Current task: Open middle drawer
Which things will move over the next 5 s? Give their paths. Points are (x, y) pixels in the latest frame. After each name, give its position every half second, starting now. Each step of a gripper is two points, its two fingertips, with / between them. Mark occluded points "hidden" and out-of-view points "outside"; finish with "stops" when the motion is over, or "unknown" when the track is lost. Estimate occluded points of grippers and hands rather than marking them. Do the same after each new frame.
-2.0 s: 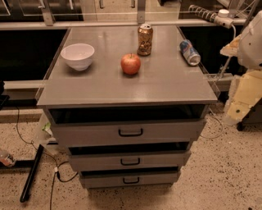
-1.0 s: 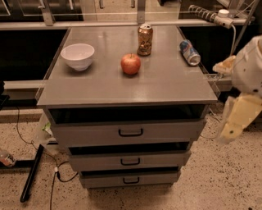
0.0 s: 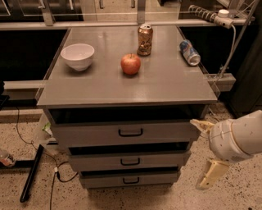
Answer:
robot gripper: (190, 121)/(198, 188) (188, 125)/(195, 191) (184, 137)/(187, 196) (178, 142)/(180, 197) (172, 148)/(172, 197) (171, 147)/(171, 195) (170, 144)/(168, 191) (163, 145)/(167, 190) (160, 146)/(167, 190) (159, 146)/(166, 190) (158, 145)/(165, 189)

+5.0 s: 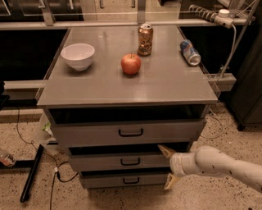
gray drawer with black handle: (129, 157) (129, 157) (129, 157) (129, 157) (129, 157) (129, 158) (129, 160) (129, 163) stops
robot gripper: (158, 145)/(165, 189) (159, 143)/(163, 186) (160, 143)/(161, 184) (162, 142)/(160, 180) (164, 142)/(161, 178) (160, 145)/(159, 170) (156, 151)/(156, 165) (158, 158)/(159, 171) (159, 160)/(160, 173) (160, 159)/(161, 175) (163, 156)/(165, 184)

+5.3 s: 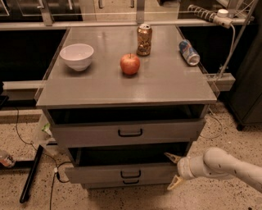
gray drawer with black handle: (129, 164) (129, 165) (129, 168) (129, 169) (129, 169) (129, 169) (129, 168) (129, 168) (129, 169) (129, 171) (129, 173)
robot gripper: (165, 153)/(168, 189) (168, 161)/(169, 184) (170, 169)/(170, 180) (170, 171)/(170, 181) (170, 172)/(170, 182) (170, 171)/(170, 182) (171, 165)/(174, 192) (172, 162)/(176, 199) (171, 169)/(174, 192) (171, 175)/(172, 188) (172, 178)/(173, 193)

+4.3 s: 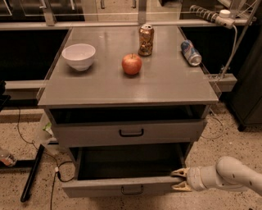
gray drawer with black handle: (129, 171) (129, 173) (129, 175) (129, 176) (129, 176) (129, 176) (129, 177) (130, 180) (130, 182) stops
robot gripper: (171, 174)/(172, 187) (172, 177)/(173, 191) (173, 181)/(173, 196) (173, 183)/(174, 199) (173, 183)/(174, 199) (175, 177)/(180, 207) (176, 181)/(180, 208) (177, 190)/(178, 207) (178, 199)/(179, 208) (178, 197)/(179, 208) (178, 196)/(179, 208)

